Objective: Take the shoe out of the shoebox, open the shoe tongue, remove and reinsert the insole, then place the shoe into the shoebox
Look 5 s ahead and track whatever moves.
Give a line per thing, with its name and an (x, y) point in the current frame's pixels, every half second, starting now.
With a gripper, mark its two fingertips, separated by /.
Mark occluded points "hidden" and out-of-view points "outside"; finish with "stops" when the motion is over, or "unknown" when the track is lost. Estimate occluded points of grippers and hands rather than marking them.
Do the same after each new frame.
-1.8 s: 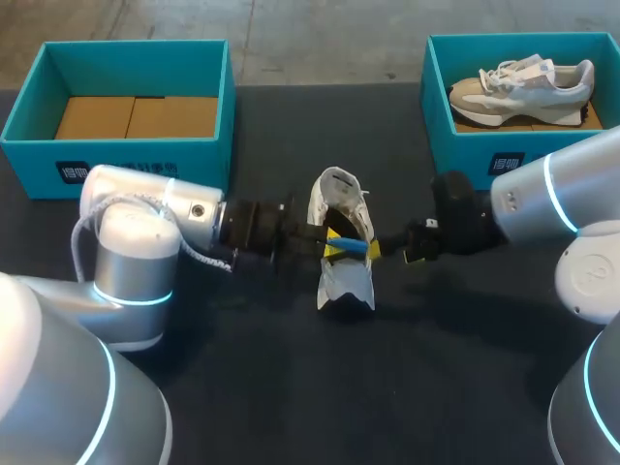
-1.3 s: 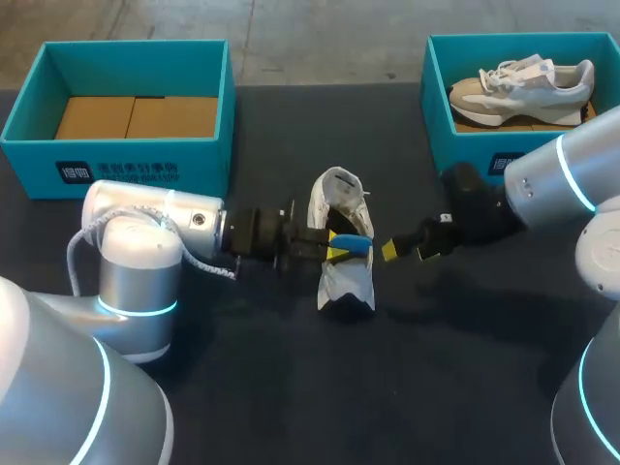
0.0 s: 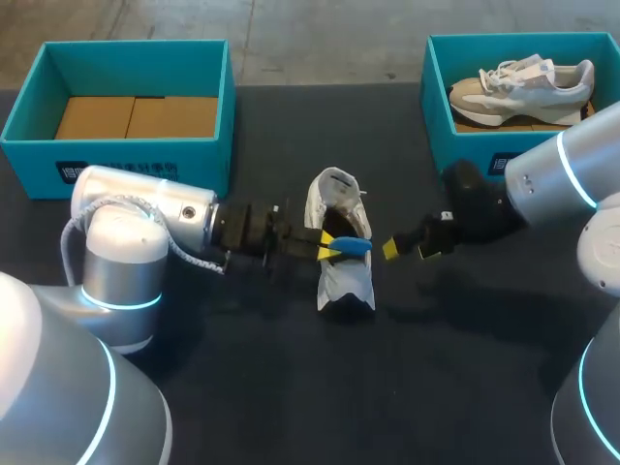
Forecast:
robot's left gripper: (341, 249)/(340, 251) (340, 244)/(340, 246) (343, 241)/(341, 248) (345, 247)/(343, 254) (342, 251)/(341, 253) (346, 239)/(341, 255) (351, 241)/(344, 260) (343, 254)/(342, 257) (343, 248)/(340, 256) (350, 238)/(343, 256) (346, 254)/(345, 257)

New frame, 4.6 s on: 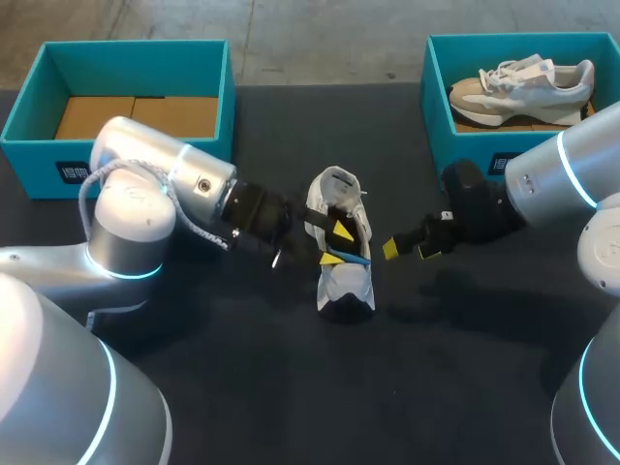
robot's left gripper: (351, 242)/(344, 259) (345, 255)/(344, 257) (349, 244)/(345, 254) (349, 245)/(343, 258) (344, 259)/(343, 260) (353, 227)/(337, 259) (342, 212)/(316, 250) (313, 223)/(309, 227) (310, 224)/(309, 224) (322, 221)/(321, 221) (336, 222)/(336, 222)
robot's right gripper: (387, 254)/(419, 254) (387, 254)/(419, 254) (387, 254)/(419, 254) (387, 254)/(419, 254) (387, 254)/(419, 254) (387, 254)/(419, 254) (387, 254)/(419, 254) (387, 254)/(419, 254) (394, 251)/(427, 247) (425, 243)/(458, 237) (452, 229)/(486, 221)

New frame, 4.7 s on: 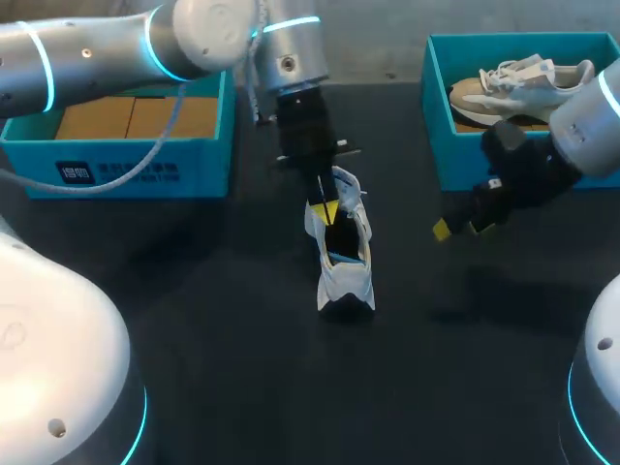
robot's left gripper: (329, 222)/(328, 222) (340, 223)/(339, 223) (334, 226)/(334, 226) (337, 237)/(336, 237) (338, 249)/(337, 249) (339, 260)/(338, 260) (340, 253)/(339, 253) (350, 263)/(349, 263) (337, 260)/(336, 260) (341, 278)/(341, 278) (346, 276)/(345, 276)
robot's right gripper: (438, 237)/(471, 230) (460, 225)/(495, 216) (483, 220)/(516, 210) (486, 220)/(521, 210) stops

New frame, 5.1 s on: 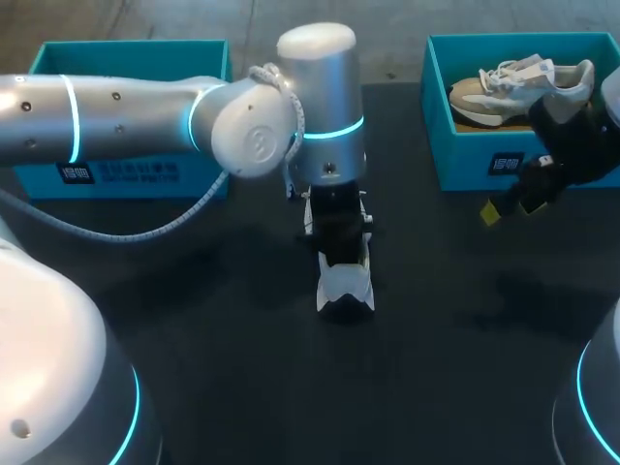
robot's left gripper: (346, 282)/(345, 282) (354, 265)/(353, 265) (348, 270)/(348, 270) (349, 265)/(348, 265) (345, 243)/(345, 243) (341, 227)/(335, 227) (358, 230)/(315, 231) (363, 224)/(314, 227) (363, 208)/(315, 211) (357, 180)/(313, 183) (343, 173)/(329, 174)

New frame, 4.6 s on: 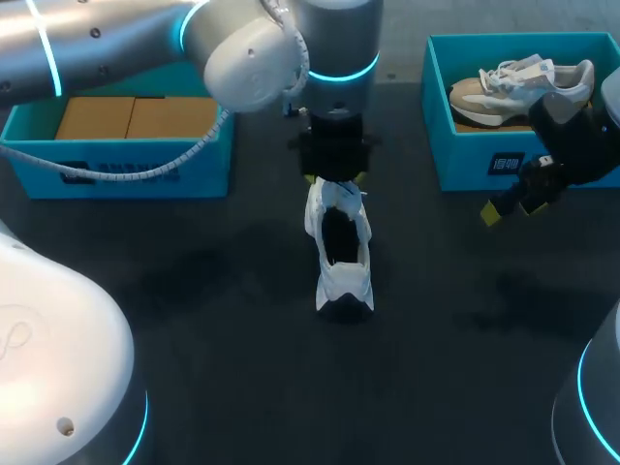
robot's left gripper: (351, 176)/(315, 179) (344, 174)/(331, 175) (340, 196)/(330, 196) (336, 206)/(327, 206) (339, 222)/(328, 223) (345, 231)/(334, 233) (354, 214)/(323, 225) (360, 211)/(315, 228) (344, 201)/(314, 233) (332, 214)/(321, 259) (340, 238)/(333, 286)

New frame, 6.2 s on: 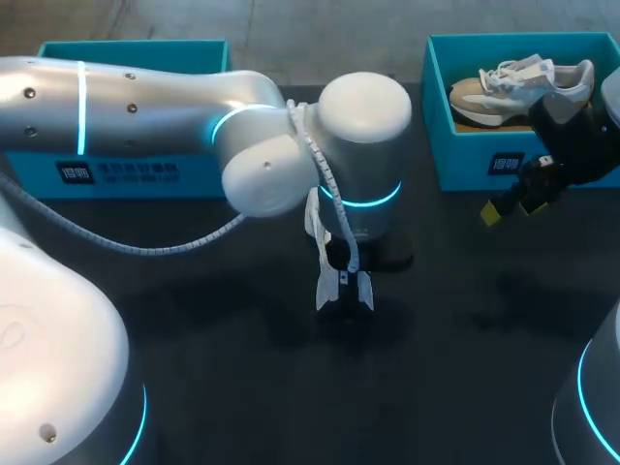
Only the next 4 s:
white sneaker: (342, 246) (333, 236) (324, 226) (316, 185) (312, 154) (310, 148) (297, 131) (268, 104) (243, 90)
robot's left gripper: (348, 272)/(348, 316) (349, 290)/(350, 311) (332, 284)/(333, 293) (325, 247)/(327, 256) (319, 213)/(320, 222) (317, 212)/(319, 221) (305, 195)/(306, 204) (272, 161)/(273, 169) (245, 144)/(247, 152)

